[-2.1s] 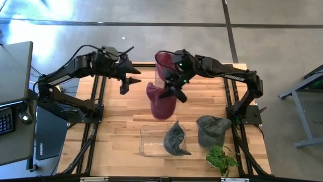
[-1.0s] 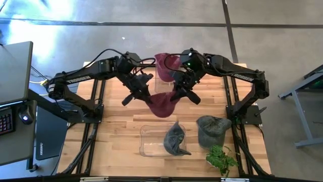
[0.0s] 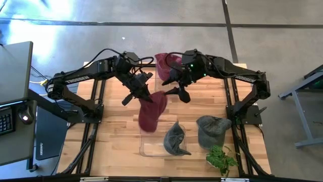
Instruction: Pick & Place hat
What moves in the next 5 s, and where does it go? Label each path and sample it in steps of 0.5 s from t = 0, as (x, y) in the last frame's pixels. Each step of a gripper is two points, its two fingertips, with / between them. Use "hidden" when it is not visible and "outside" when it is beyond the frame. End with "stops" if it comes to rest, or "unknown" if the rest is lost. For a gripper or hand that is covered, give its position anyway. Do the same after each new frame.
maroon baseball cap: (152, 111) (152, 111) (154, 110) (157, 109) (159, 106) (161, 90) (164, 79) (167, 74) (167, 71) stops
robot's left gripper: (153, 101)/(153, 101) (153, 101)/(153, 101) (153, 101)/(153, 101) (153, 101)/(153, 101) (152, 101)/(152, 101) (148, 96)/(148, 98) (140, 87)/(140, 91) (140, 87)/(141, 91) (142, 87)/(142, 91) (151, 85)/(152, 89) (158, 72)/(158, 72)
robot's right gripper: (165, 94)/(162, 86) (164, 99)/(160, 90) (162, 97)/(158, 88) (162, 103)/(156, 98) (167, 105)/(163, 104) (164, 98)/(164, 97) (167, 68)/(167, 67) (165, 72)/(165, 71) (167, 67)/(167, 66) (170, 62)/(172, 58) (177, 72)/(177, 71)

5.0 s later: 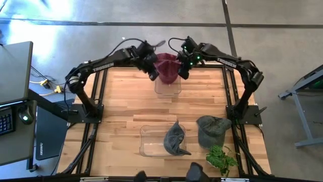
dark gray baseball cap: (212, 131) (212, 131) (212, 131) (212, 131) (212, 131) (211, 121) (209, 103) (206, 86) (190, 104) (190, 108) (192, 108)
robot's left gripper: (158, 72)/(158, 72) (157, 63)/(157, 63) (155, 64)/(155, 64) (163, 83)/(163, 83) (163, 85)/(163, 85) (162, 86)/(162, 86) (162, 86)/(162, 86) (162, 86)/(162, 86) (162, 86)/(162, 86) (163, 90)/(163, 90) (163, 90)/(163, 90)
robot's right gripper: (177, 72)/(177, 71) (178, 65)/(178, 64) (192, 77)/(192, 77) (212, 110)/(214, 106) (214, 118)/(220, 114) (217, 120)/(219, 117) (211, 114)/(211, 113) (212, 87)/(213, 87) (191, 114)/(192, 114) (190, 115)/(193, 113) (189, 116)/(189, 115)

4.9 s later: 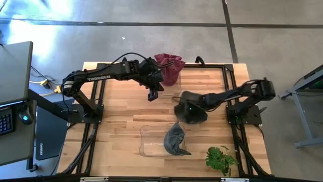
dark gray baseball cap: (191, 108) (196, 109) (195, 109) (196, 107) (197, 106) (195, 106) (195, 107) (195, 108) (194, 106) (186, 96) (172, 99)
robot's left gripper: (163, 90)/(163, 90) (163, 90)/(163, 90) (162, 91)/(162, 91) (162, 91)/(162, 91) (162, 91)/(162, 91) (162, 91)/(162, 91) (162, 91)/(162, 91) (162, 91)/(162, 91) (160, 89)/(160, 89) (150, 82)/(150, 82) (135, 83)/(135, 83)
robot's right gripper: (190, 113)/(191, 113) (190, 113)/(190, 112) (195, 116)/(195, 116) (193, 116)/(193, 116) (195, 118)/(195, 118) (197, 124)/(197, 122) (196, 124)/(194, 117) (196, 121)/(196, 120) (194, 109)/(194, 109) (192, 86)/(192, 86) (164, 96)/(164, 95)

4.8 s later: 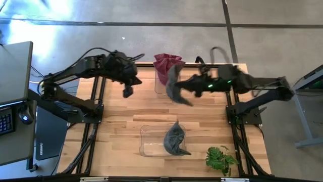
dark gray baseball cap: (176, 87) (167, 118) (163, 128) (160, 132) (163, 136) (166, 139) (166, 140) (166, 140) (169, 141) (172, 142) (175, 141)
dark gray baseball cap: (175, 140) (175, 140) (175, 140) (175, 140) (175, 140) (175, 140) (175, 140) (176, 140) (178, 140) (181, 140) (184, 139)
clear plastic bin: (163, 141) (163, 141) (163, 141) (163, 141) (163, 141) (163, 141) (163, 141) (163, 141) (163, 141) (165, 140) (168, 138)
robot's left gripper: (142, 81)/(142, 82) (128, 83)/(128, 83) (128, 89)/(128, 89) (129, 90)/(129, 90) (128, 91)/(128, 91) (136, 103)/(135, 103) (142, 122)/(142, 122) (156, 130)/(156, 131) (167, 131)/(167, 131) (162, 136)/(162, 136) (180, 133)/(180, 133)
robot's right gripper: (177, 83)/(177, 83) (159, 114)/(159, 114) (160, 130)/(160, 130) (154, 123)/(154, 123) (169, 135)/(169, 135) (170, 135)/(174, 134) (173, 147)/(174, 146) (175, 152)/(175, 152) (173, 162)/(173, 162) (187, 149)/(187, 149) (192, 138)/(192, 138)

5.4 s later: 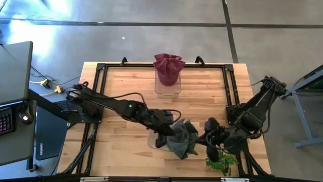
robot's left gripper: (176, 135)/(176, 135) (151, 119)/(151, 119) (141, 132)/(141, 132) (137, 142)/(137, 142) (147, 110)/(147, 110) (151, 120)/(151, 120) (148, 121)/(148, 121) (142, 137)/(142, 137) (143, 134)/(143, 134) (138, 111)/(138, 111) (133, 104)/(133, 104)
robot's right gripper: (195, 143)/(195, 143) (201, 128)/(201, 128) (192, 132)/(192, 132) (190, 132)/(190, 132) (189, 131)/(189, 131) (189, 133)/(189, 133) (193, 129)/(193, 129) (196, 127)/(196, 127) (197, 128)/(197, 128) (206, 112)/(206, 112) (212, 102)/(212, 102)

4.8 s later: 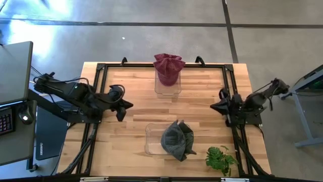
robot's left gripper: (133, 105)/(133, 105) (133, 104)/(133, 104) (133, 104)/(133, 104) (130, 102)/(130, 102) (119, 101)/(119, 101) (120, 114)/(120, 114) (124, 116)/(124, 116) (126, 109)/(126, 109) (130, 105)/(130, 105) (130, 107)/(130, 107) (128, 101)/(128, 101)
robot's right gripper: (210, 108)/(210, 108) (207, 102)/(207, 102) (203, 102)/(203, 102) (203, 98)/(203, 98) stops

